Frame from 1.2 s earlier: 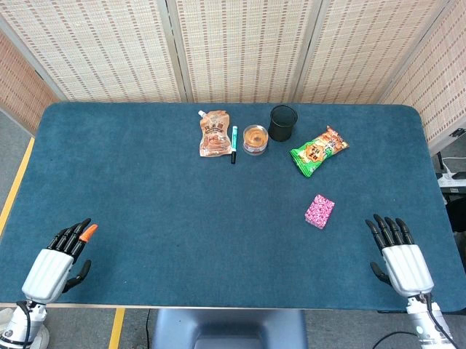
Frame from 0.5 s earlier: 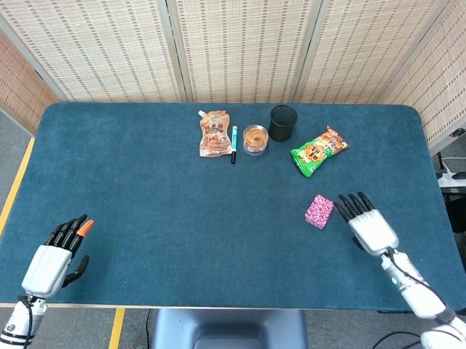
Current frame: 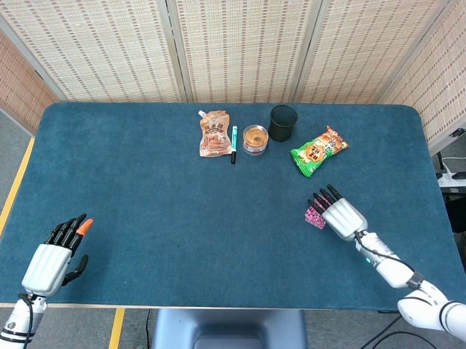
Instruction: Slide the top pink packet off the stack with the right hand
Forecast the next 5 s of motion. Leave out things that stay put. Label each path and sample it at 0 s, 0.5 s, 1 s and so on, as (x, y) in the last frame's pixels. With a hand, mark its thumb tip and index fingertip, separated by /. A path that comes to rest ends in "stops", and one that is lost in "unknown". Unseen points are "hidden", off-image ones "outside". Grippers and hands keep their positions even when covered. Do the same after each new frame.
pink patterned card packet: (320, 211) (320, 211) (320, 211) (320, 211) (320, 211) (320, 211) (319, 211) (319, 211) (317, 212) (315, 212) (294, 222)
right robot hand: (326, 225)/(309, 201) (321, 224)/(306, 202) (320, 223)/(307, 203) (320, 222)/(307, 203) (320, 222)/(305, 203) (320, 222)/(307, 205) (320, 222)/(306, 206) (320, 222)/(306, 206) (318, 223)/(304, 207) (315, 224)/(301, 207) (294, 234)/(276, 216)

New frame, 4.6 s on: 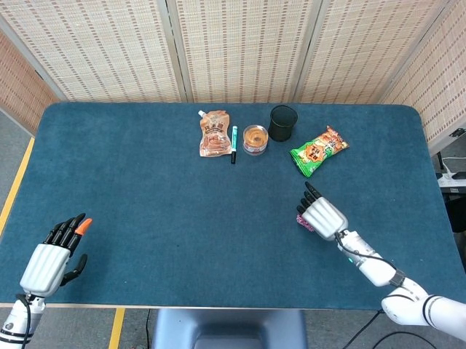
pink patterned card packet: (311, 214) (290, 224) (277, 231) stops
pink patterned card packet: hidden hidden (319, 213) (319, 213) (319, 213) (319, 213) (319, 213) (319, 213) (318, 213) (310, 229) (303, 252)
right robot hand: (312, 226)/(298, 208) (290, 237)/(271, 218) (280, 239)/(260, 219) (300, 228)/(281, 206) (319, 223)/(301, 202) (318, 224)/(303, 206) (318, 224)/(304, 208) (318, 224)/(304, 210) (318, 224)/(303, 209) (310, 240)/(294, 224) (302, 264)/(284, 247)

